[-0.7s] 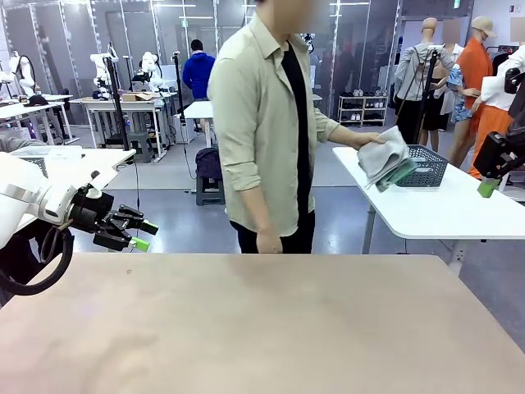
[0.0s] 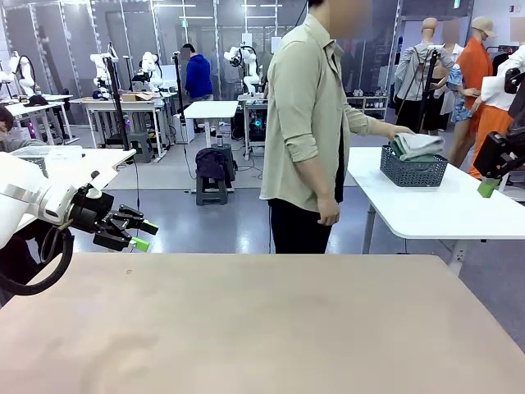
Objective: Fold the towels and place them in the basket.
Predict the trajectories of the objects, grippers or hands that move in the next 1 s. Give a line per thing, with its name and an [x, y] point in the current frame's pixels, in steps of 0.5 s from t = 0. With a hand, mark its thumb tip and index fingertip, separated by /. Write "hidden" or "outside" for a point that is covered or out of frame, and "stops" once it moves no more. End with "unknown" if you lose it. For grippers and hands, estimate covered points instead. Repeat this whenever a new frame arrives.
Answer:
folded grey towel: [419, 146] [415, 159] [415, 159]
hand on the right: [405, 139]/[415, 135] [405, 156]/[415, 157] [391, 141]/[402, 133]

